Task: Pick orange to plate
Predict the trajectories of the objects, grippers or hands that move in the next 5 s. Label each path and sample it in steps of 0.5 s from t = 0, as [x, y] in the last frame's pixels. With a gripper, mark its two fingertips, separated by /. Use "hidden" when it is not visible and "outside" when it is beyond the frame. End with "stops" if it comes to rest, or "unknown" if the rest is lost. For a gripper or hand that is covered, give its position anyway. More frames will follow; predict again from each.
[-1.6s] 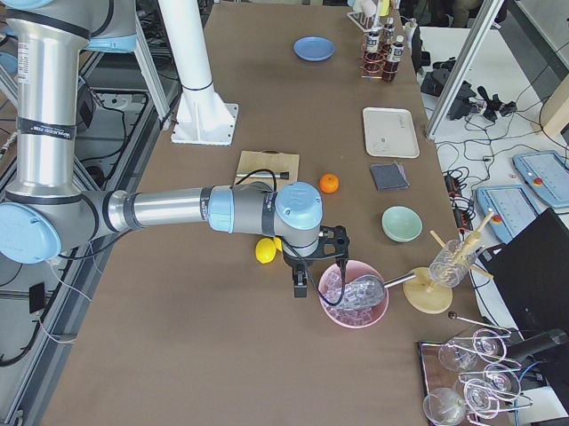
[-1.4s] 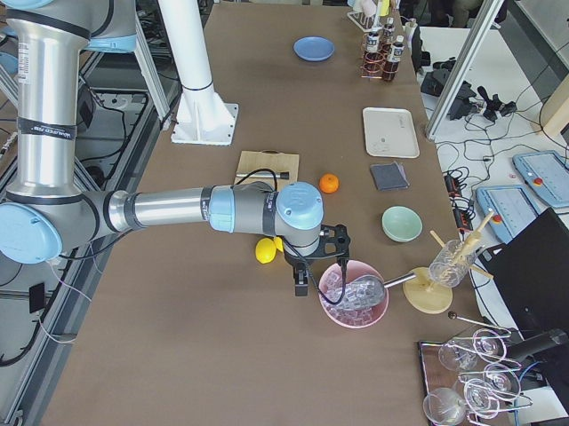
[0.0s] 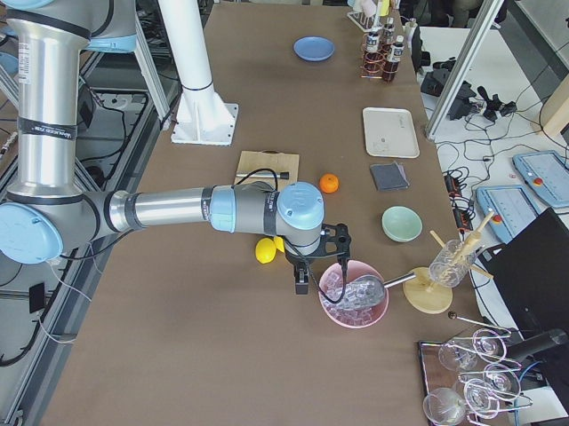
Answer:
blue plate: [314, 48] [314, 48] [314, 48] [314, 48] [314, 48] [314, 48] [310, 49] [310, 54] [316, 66] [320, 81] [315, 103]
robot's left gripper: outside outside [319, 5]/[315, 11] [317, 28]/[314, 33] [313, 35]/[309, 40] [310, 39]/[307, 42] [307, 40]/[307, 41] [314, 37]/[314, 37] [319, 40]/[319, 40] [313, 70]/[314, 71] [306, 96]/[306, 97]
robot's right gripper: [301, 253]/[302, 286] [303, 251]/[303, 284] [312, 240]/[313, 271] [321, 230]/[322, 260] [323, 229]/[324, 259] [323, 229]/[324, 259] [325, 227]/[326, 257] [334, 216]/[337, 246] [343, 189]/[345, 215] [342, 169]/[344, 191] [337, 161]/[337, 181]

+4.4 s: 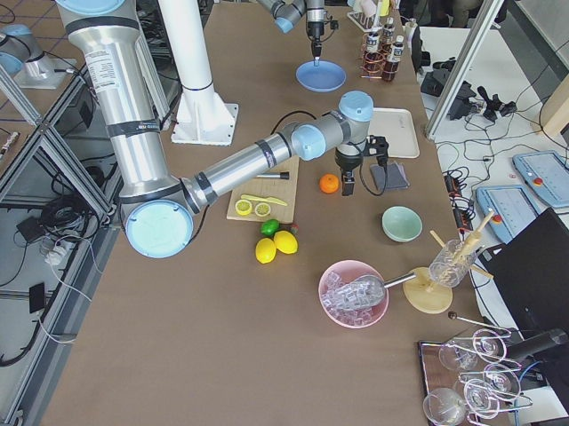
blue plate: [321, 75] [316, 98] [310, 117] [308, 127] stops
orange: [329, 183] [329, 183] [329, 183] [329, 183] [329, 183] [329, 183] [329, 183] [326, 172] [319, 147] [311, 121] [310, 123]
robot's left gripper: [314, 63]/[314, 63] [308, 91]/[308, 91] [301, 110]/[301, 110] [303, 110]/[304, 113] [313, 94]/[317, 98] [317, 89]/[321, 94] [318, 89]/[322, 94] [323, 83]/[326, 88] [336, 64]/[335, 70] [344, 45]/[339, 53] [346, 37]/[342, 45]
robot's right gripper: [343, 173]/[345, 196] [338, 162]/[338, 182] [337, 163]/[338, 182] [336, 163]/[336, 182] [331, 165]/[332, 182] [330, 173]/[331, 190] [327, 177]/[328, 194] [331, 164]/[331, 178] [329, 130]/[329, 144] [311, 116]/[311, 129] [307, 119]/[307, 131]

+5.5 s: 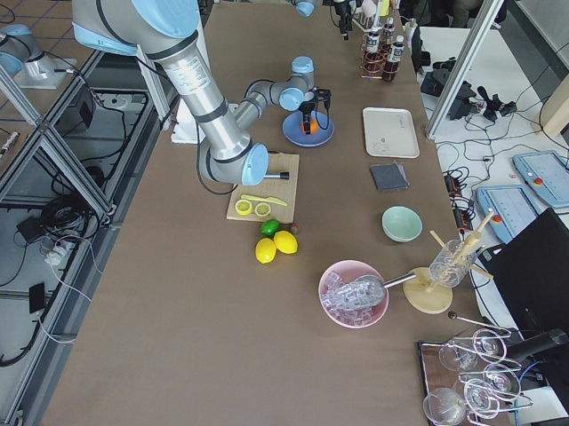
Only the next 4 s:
robot's left gripper: [349, 23]/[346, 32] outside/[345, 4] outside outside outside outside stops
robot's right gripper: [308, 122]/[308, 135] [313, 97]/[312, 112] [326, 99]/[324, 115] [330, 161]/[334, 181] [322, 224]/[326, 252] [303, 264]/[306, 296] [299, 271]/[302, 304] stops

